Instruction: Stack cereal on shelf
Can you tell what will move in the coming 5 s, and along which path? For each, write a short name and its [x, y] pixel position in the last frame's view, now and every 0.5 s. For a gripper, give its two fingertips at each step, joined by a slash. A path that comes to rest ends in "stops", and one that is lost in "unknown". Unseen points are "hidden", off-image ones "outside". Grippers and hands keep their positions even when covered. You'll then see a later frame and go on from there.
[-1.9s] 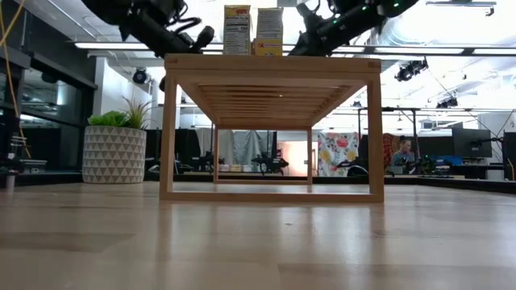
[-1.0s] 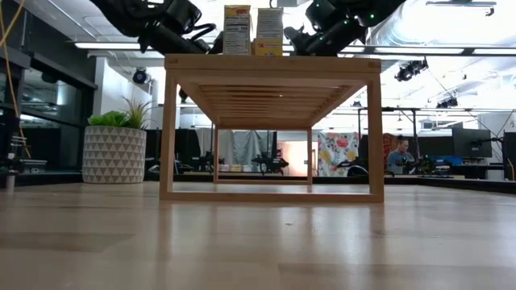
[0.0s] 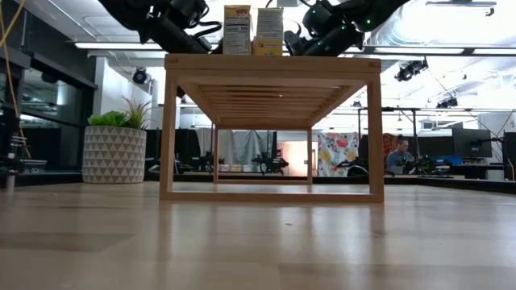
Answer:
robot's left gripper: [232, 89]/[232, 89] [229, 81]/[229, 81] [231, 70]/[231, 70] [233, 69]/[233, 69] [231, 74]/[231, 74] [236, 78]/[236, 78] [236, 81]/[236, 81] [236, 82]/[236, 82] [222, 54]/[222, 54] outside [162, 34]/[162, 34]
robot's right gripper: [274, 88]/[274, 88] [274, 89]/[274, 89] [273, 87]/[273, 87] [276, 88]/[276, 88] [279, 86]/[279, 86] [272, 75]/[272, 75] [273, 78]/[273, 78] [275, 81]/[275, 81] [309, 76]/[309, 76] [337, 38]/[337, 38] [347, 17]/[347, 17]

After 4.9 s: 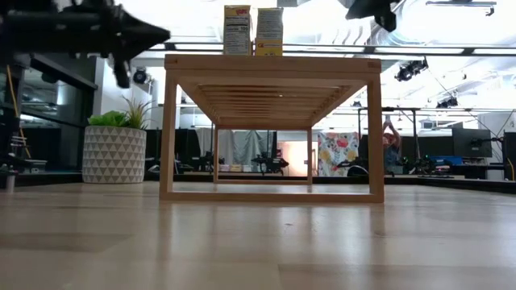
robot's left gripper: [172, 33]/[172, 33] [143, 39]/[143, 39] [141, 39]/[141, 39] [141, 41]/[141, 41] [142, 42]/[142, 42] [142, 42]/[142, 42] [142, 42]/[142, 42] [136, 37]/[136, 36] [134, 64]/[134, 64] [127, 63]/[127, 63] [127, 63]/[127, 63]
robot's right gripper: [344, 21]/[344, 21] [375, 9]/[375, 9] [413, 20]/[413, 20] [411, 57]/[411, 57] [395, 70]/[395, 70] [397, 80]/[397, 80] stops

